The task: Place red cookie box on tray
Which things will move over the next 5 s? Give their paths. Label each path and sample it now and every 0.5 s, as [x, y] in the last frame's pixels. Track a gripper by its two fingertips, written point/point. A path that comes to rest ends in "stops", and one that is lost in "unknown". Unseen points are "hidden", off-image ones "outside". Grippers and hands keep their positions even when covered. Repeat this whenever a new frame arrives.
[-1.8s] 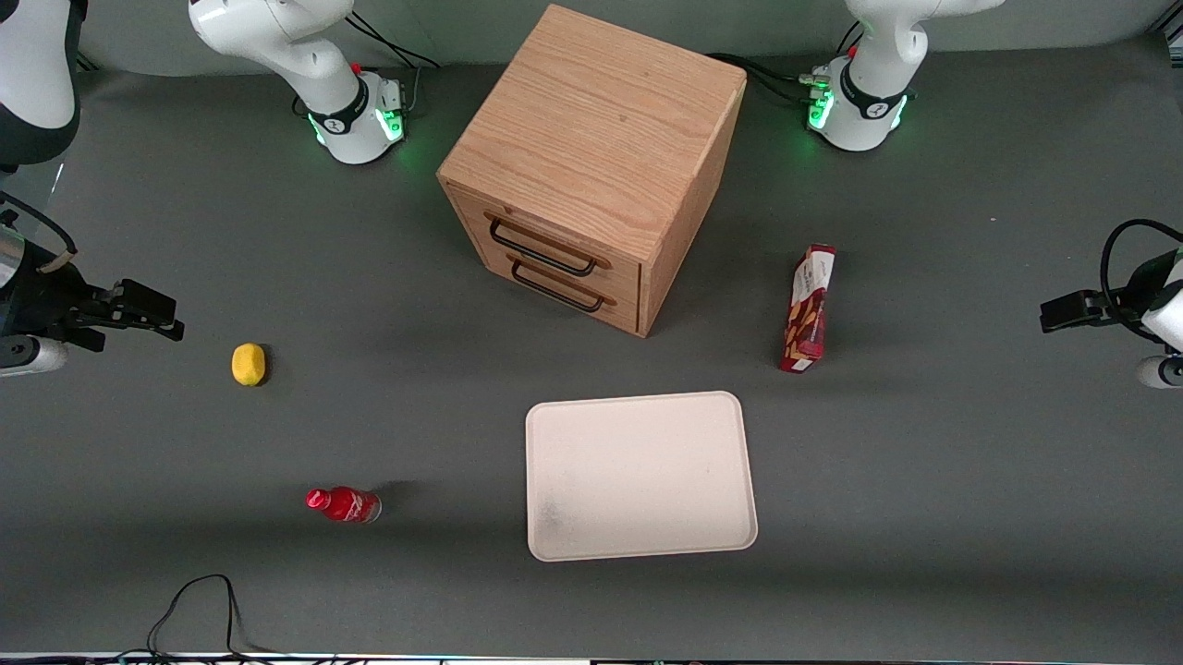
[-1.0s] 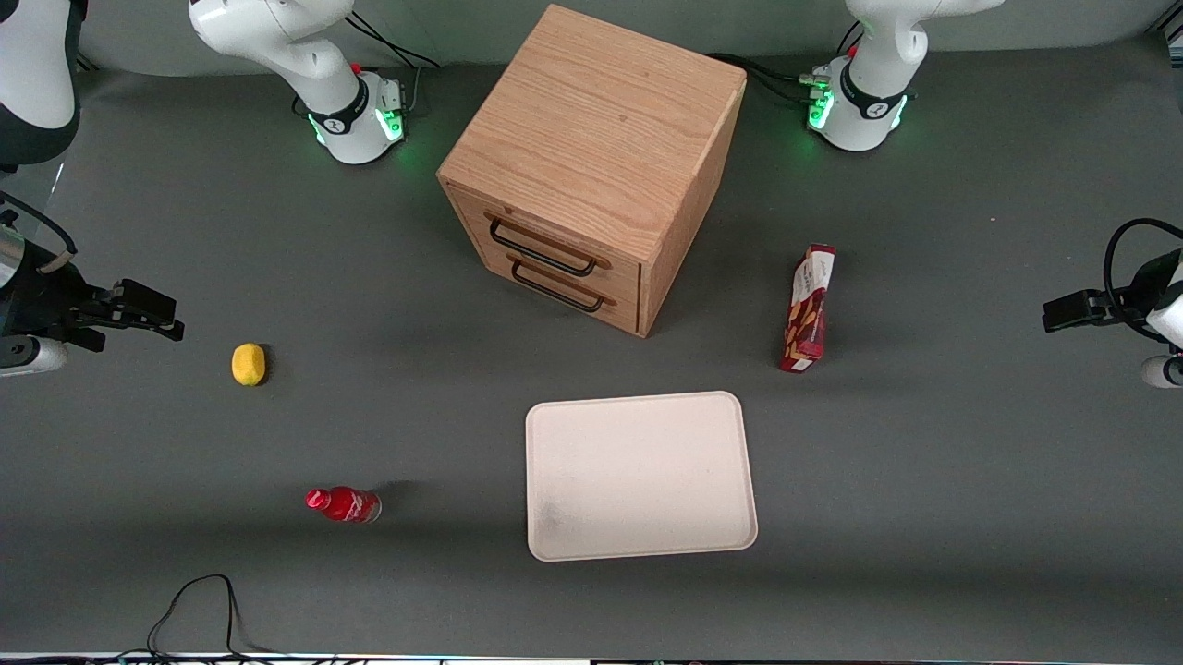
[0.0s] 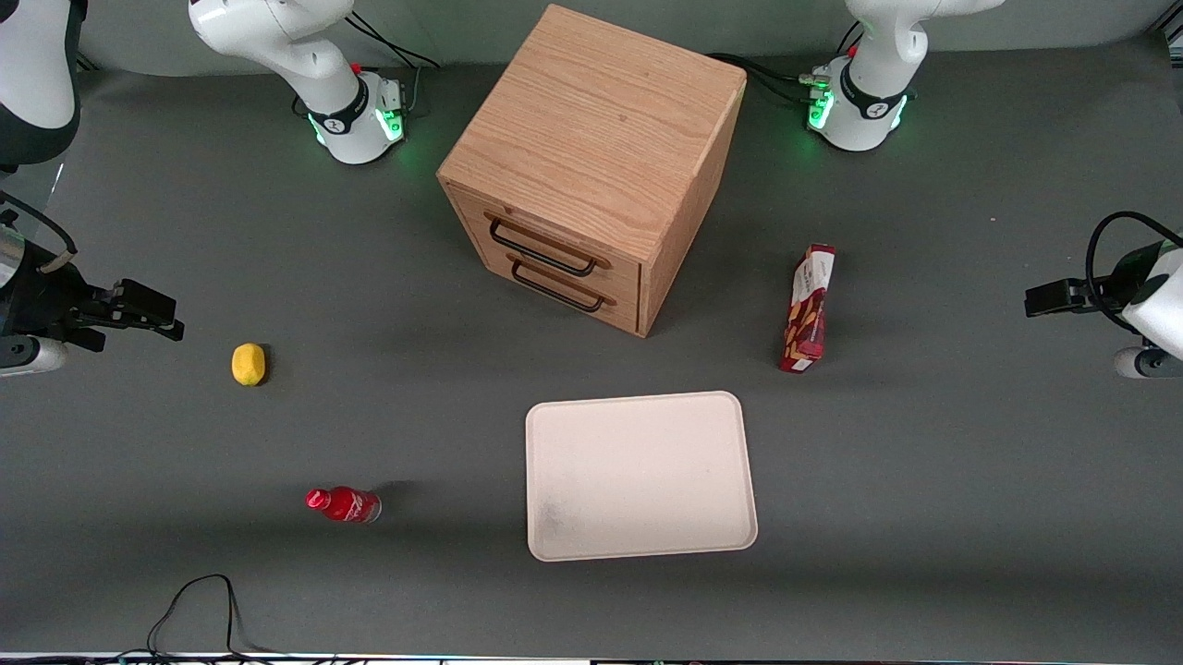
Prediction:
red cookie box: [808, 308] [808, 308] [808, 308] [808, 308] [808, 308] [808, 308] [808, 308] [808, 308] [807, 310] [818, 308] [880, 307]
gripper: [1030, 308]/[1108, 305] [960, 279]/[1035, 283] [859, 241]/[925, 257] [821, 222]/[876, 243] [817, 236]/[869, 259] [801, 278]/[848, 298] [797, 283]/[843, 303] [794, 288]/[837, 306] [808, 297]/[818, 302] [815, 299]/[816, 300] [882, 295]/[884, 296]

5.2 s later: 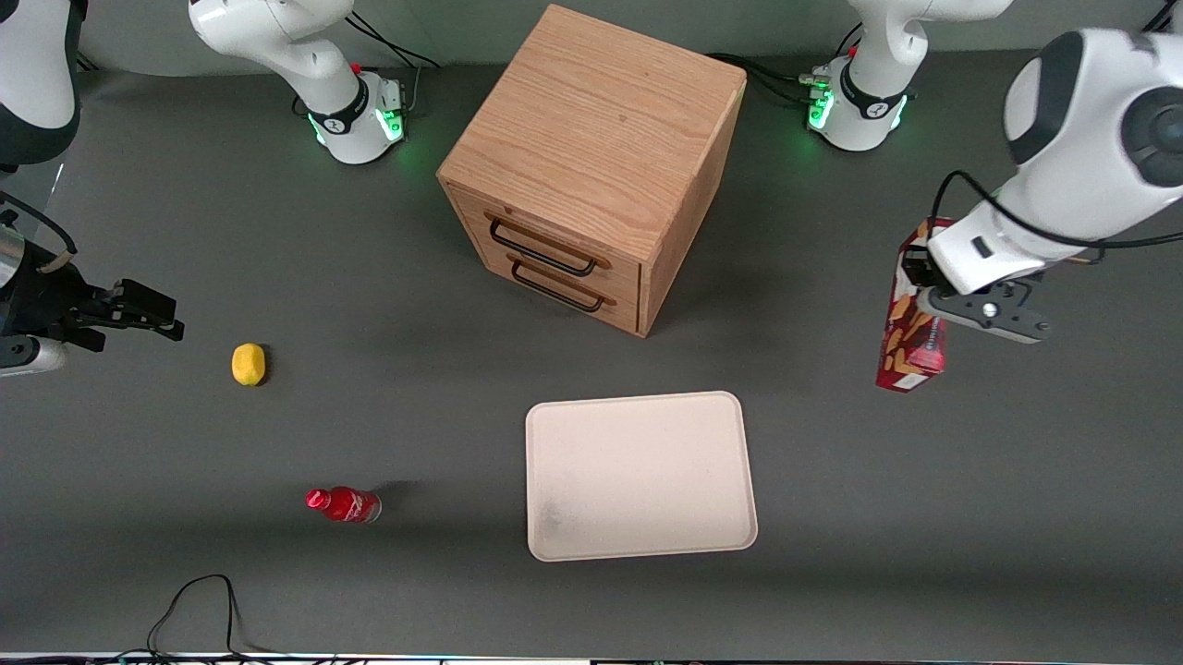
red cookie box: [917, 307] [944, 339] [882, 397] [788, 455] [742, 472] [739, 482] stops
gripper: [920, 293]/[923, 294] [944, 324]/[947, 325] [888, 387]/[891, 388] [771, 440]/[774, 440] [738, 461]/[740, 461] [737, 471]/[739, 471] [734, 473]/[736, 473] [730, 474]/[736, 473] [713, 475]/[756, 472] [715, 474]/[769, 470] [755, 443]/[817, 438]

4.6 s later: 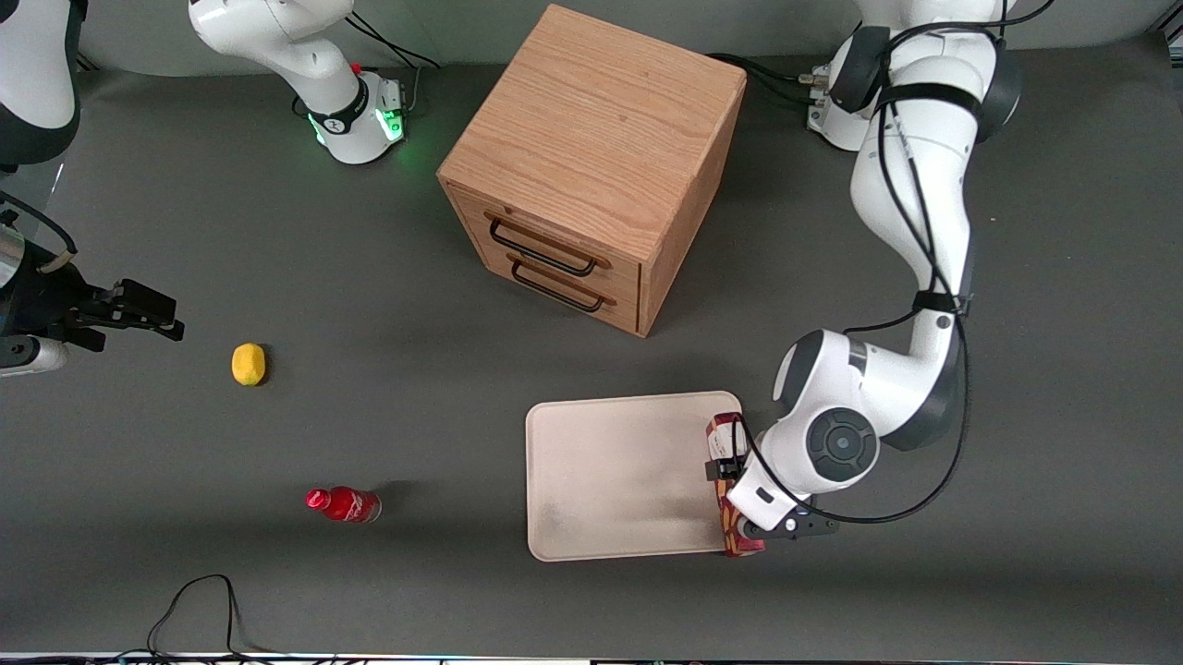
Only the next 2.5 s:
gripper: [721, 471]/[776, 467] [764, 432]/[828, 426] [860, 358]/[927, 351] [943, 299]/[1013, 290] [999, 236]/[1073, 221] [1029, 234]/[1104, 219]

